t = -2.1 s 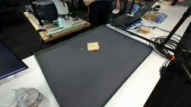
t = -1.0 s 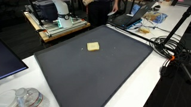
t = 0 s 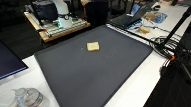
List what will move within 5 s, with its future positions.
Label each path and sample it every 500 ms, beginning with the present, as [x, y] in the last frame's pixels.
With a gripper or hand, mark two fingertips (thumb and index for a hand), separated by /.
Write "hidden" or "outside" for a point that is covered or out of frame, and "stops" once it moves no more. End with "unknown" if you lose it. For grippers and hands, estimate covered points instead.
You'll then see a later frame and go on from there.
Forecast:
white plastic scraper: hidden hidden hidden hidden hidden [100, 6] [104, 12] [106, 22] [109, 22] [113, 22] [116, 27]
human hand on the right: outside outside [104, 10]/[104, 12] [112, 9]/[114, 11] [112, 9]/[113, 10] [111, 7]/[111, 9] [107, 4]/[108, 6] [110, 5]/[111, 7] [112, 6]/[112, 7] outside [105, 3]/[106, 5]
gripper: outside outside outside outside [95, 3]/[95, 2] [95, 6]/[95, 6] [100, 12]/[100, 12] [101, 22]/[102, 22] [104, 22]/[105, 22] [108, 21]/[108, 21] [113, 26]/[113, 26]

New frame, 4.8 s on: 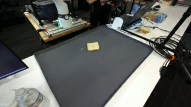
white plastic scraper: [116, 24] [115, 31] [114, 36] [111, 38] [108, 39] [105, 41] [96, 44] [85, 48] [75, 46] [70, 39] [71, 33]
human hand on the right: [102, 3]/[102, 5] [111, 3]/[111, 5] [113, 4]/[114, 6] [113, 5]/[113, 7] outside outside [112, 6]/[112, 7] [112, 6]/[112, 8] [110, 6]/[110, 8] [108, 7]/[108, 9] [108, 7]/[108, 10]
human hand on the left: outside [100, 1]/[101, 5] [95, 1]/[96, 4] [91, 1]/[91, 3] outside outside outside outside outside outside outside
gripper: [112, 23]/[112, 24] [112, 30]/[112, 30] [111, 34]/[111, 34] [106, 37]/[106, 36] [102, 37]/[103, 36] [101, 37]/[102, 37] [91, 40]/[92, 40] [81, 44]/[81, 44] [72, 43]/[73, 43] [68, 38]/[69, 37] [71, 33]/[72, 33]

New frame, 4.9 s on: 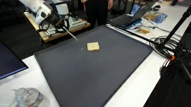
white plastic scraper: [70, 34] [73, 31] [76, 28] [82, 21] [91, 20] [89, 25] [88, 29] [87, 30] [87, 31] [88, 33] [90, 36]
human hand on the right: [108, 7]/[108, 10] [108, 7]/[108, 10] [109, 7]/[109, 10] [110, 7]/[110, 10] [111, 7]/[111, 9] [112, 7]/[112, 9] stops
gripper: [71, 34]/[71, 34] [73, 31]/[73, 31] [73, 29]/[73, 29] [78, 22]/[79, 22] [86, 21]/[87, 21] [85, 26]/[85, 26] [82, 29]/[83, 28] [83, 28]/[83, 28] [85, 29]/[85, 29] [87, 30]/[87, 30] [90, 34]/[90, 34]

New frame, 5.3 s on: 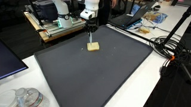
white plastic scraper: [91, 38] [90, 40] [90, 43] [90, 43] [91, 44] [91, 45] [91, 46] [90, 47] [90, 48] stops
gripper: [90, 36]/[90, 36] [88, 39]/[88, 39] [89, 40]/[89, 40] [89, 41]/[89, 41] [90, 41]/[90, 41] [89, 42]/[90, 42] [89, 42]/[90, 42] [89, 44]/[90, 44] [89, 44]/[89, 44] stops

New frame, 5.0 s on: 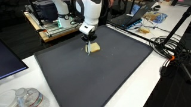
white plastic scraper: [89, 48] [89, 48] [88, 45] [93, 38] [98, 33] [100, 30] [102, 28] [104, 28] [105, 28] [102, 32] [99, 37]
gripper: [88, 44]/[88, 44] [87, 44]/[88, 44] [87, 41]/[88, 41] [91, 36]/[92, 36] [96, 32]/[97, 32] [98, 31]/[99, 31] [101, 27]/[102, 27] [104, 26]/[104, 26] [103, 28]/[103, 28] [99, 32]/[99, 32] [95, 35]/[95, 35]

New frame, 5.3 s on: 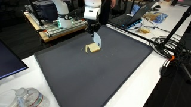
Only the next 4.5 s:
white plastic scraper: [97, 40] [91, 44] [86, 46] [81, 47] [76, 46] [74, 43] [76, 36] [81, 28] [88, 25] [95, 21]
gripper: [92, 37]/[93, 37] [88, 41]/[88, 41] [84, 43]/[84, 43] [81, 43]/[81, 43] [77, 42]/[77, 42] [76, 40]/[76, 40] [75, 34]/[75, 34] [83, 29]/[84, 29] [95, 24]/[96, 24] [95, 24]/[95, 24]

